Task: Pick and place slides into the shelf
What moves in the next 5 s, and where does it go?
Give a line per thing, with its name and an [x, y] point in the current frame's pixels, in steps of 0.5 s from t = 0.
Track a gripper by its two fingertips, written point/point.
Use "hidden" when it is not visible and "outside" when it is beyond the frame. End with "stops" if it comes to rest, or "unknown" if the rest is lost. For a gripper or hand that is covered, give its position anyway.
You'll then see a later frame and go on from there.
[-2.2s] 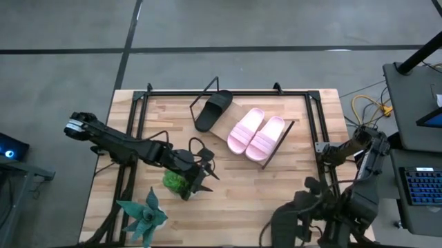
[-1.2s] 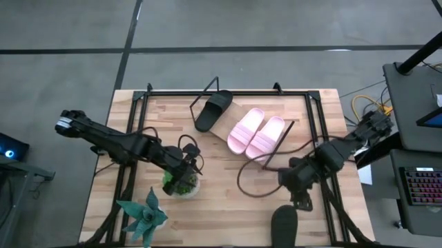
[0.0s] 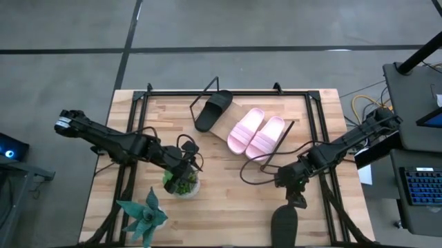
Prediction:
black slide sandal: [284, 233] [284, 233] [284, 233] [284, 233] [282, 233] [270, 220] [253, 197] [242, 185] [245, 177] [249, 170] [249, 168]
robot's left gripper: [203, 171]/[197, 181] [202, 170]/[197, 180] [204, 167]/[199, 177] [204, 166]/[199, 176] [205, 160]/[201, 171] [205, 160]/[201, 171] [207, 162]/[203, 173] [207, 167]/[201, 178] [212, 162]/[208, 173] [212, 156]/[209, 166] [211, 143]/[210, 153]
robot's right gripper: [288, 209]/[287, 200] [288, 209]/[287, 200] [290, 211]/[288, 202] [290, 217]/[289, 209] [291, 217]/[291, 216] [286, 211]/[285, 210] [278, 199]/[278, 197] [269, 185]/[269, 184] [271, 176]/[271, 175] [275, 170]/[275, 169] [277, 168]/[277, 166]

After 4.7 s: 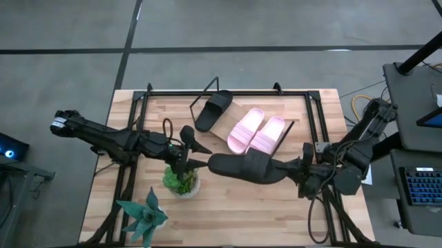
black slide sandal: [249, 167] [249, 168] [249, 169] [248, 166] [248, 158] [247, 150] [236, 124] [230, 110] stops
robot's left gripper: [212, 151]/[209, 161] [211, 140]/[210, 150] [213, 155]/[211, 165] [221, 159]/[219, 169] [221, 160]/[221, 162] [219, 144]/[219, 146] [216, 135]/[217, 137] [210, 122]/[211, 124] [220, 124]/[221, 125] [224, 124]/[225, 125] [224, 124]/[225, 126]
robot's right gripper: [275, 169]/[275, 168] [277, 167]/[277, 166] [277, 171]/[277, 170] [277, 171]/[277, 170] [277, 172]/[277, 170] [279, 157]/[280, 152] [282, 148]/[285, 143] [288, 142]/[292, 134] [289, 140]/[293, 132] stops

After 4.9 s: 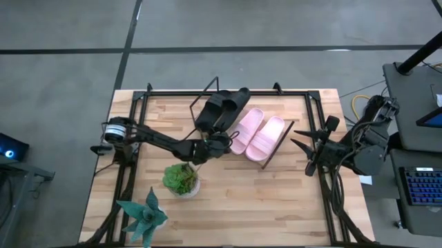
robot's left gripper: [224, 123]/[225, 125] [223, 126]/[224, 127] [222, 126]/[222, 128] [226, 129]/[229, 140] [228, 131]/[229, 145] [227, 119]/[228, 131] [229, 111]/[229, 122] [234, 106]/[233, 116] [231, 106]/[231, 112] [228, 104]/[228, 106] [228, 106]/[228, 106]

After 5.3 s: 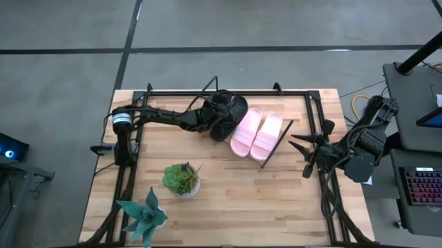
robot's left gripper: [229, 106]/[229, 108] [234, 108]/[233, 119] [229, 128]/[226, 142] [205, 132]/[204, 136] [181, 132]/[181, 132] [167, 130]/[167, 130] [174, 138]/[174, 138] stops
robot's right gripper: [289, 141]/[291, 136] [289, 141]/[291, 136] [289, 141]/[290, 136] [288, 142]/[289, 138] [286, 144]/[288, 139] [285, 145]/[287, 141] [285, 145]/[287, 141] [284, 154]/[284, 154] [287, 184]/[287, 184] [271, 153]/[271, 152] [279, 150]/[279, 149]

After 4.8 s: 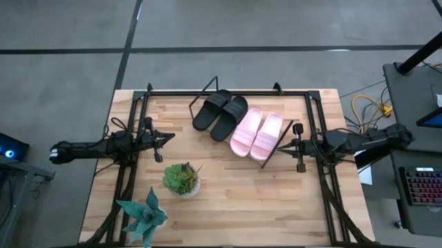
robot's left gripper: [175, 136]/[175, 136] [175, 136]/[175, 136] [176, 143]/[176, 143] [176, 146]/[176, 146] stops

